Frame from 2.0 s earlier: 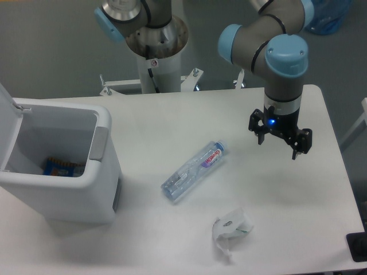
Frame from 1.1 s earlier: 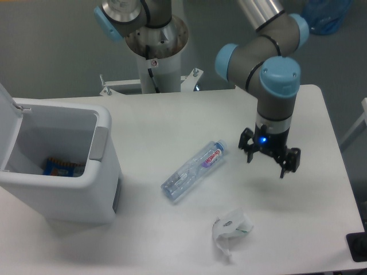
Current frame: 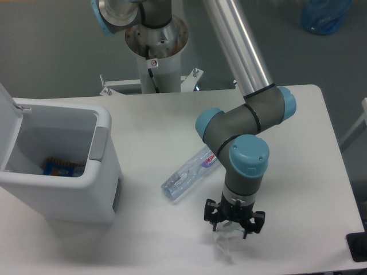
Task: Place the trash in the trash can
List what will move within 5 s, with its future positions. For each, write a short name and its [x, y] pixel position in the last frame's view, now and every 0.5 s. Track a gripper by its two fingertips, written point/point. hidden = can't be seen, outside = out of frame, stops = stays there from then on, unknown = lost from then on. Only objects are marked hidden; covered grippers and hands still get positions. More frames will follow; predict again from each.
crumpled white wrapper: [231, 232] [240, 227] [217, 224] [193, 221] [144, 189] [69, 154] [70, 161] [69, 165] stops
gripper: [247, 237]/[217, 229] [226, 231]/[226, 231] [227, 229]/[227, 229] [185, 220]/[185, 220] [128, 178]/[128, 178] [46, 139]/[46, 139] [61, 135]/[22, 106] [148, 167]/[107, 145] [216, 206]/[179, 191] [205, 204]/[174, 192] [184, 203]/[156, 190]

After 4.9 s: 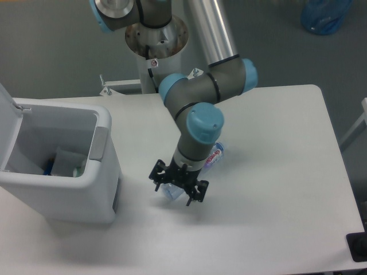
clear plastic bottle: [193, 171] [193, 171] [193, 171] [193, 171] [192, 170] [193, 169] [197, 175] [189, 191] [154, 189] [120, 156] [87, 148]
gripper: [188, 203]/[160, 189] [181, 203]/[154, 190] [182, 203]/[155, 189] [182, 200]/[156, 186] [181, 198]/[159, 186] [174, 194]/[164, 189] [178, 201]/[170, 196] [180, 221]/[170, 217] [143, 208]/[130, 200] [100, 145]/[87, 131] [12, 98]/[1, 81]

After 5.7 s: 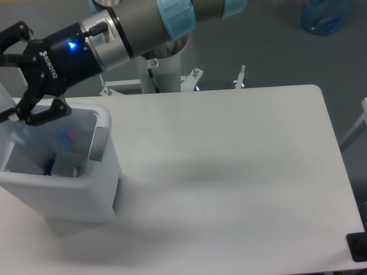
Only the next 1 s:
clear plastic bottle: [42, 136] [42, 151] [41, 166]
gripper: outside [64, 139]/[31, 90] [238, 182]/[199, 157]

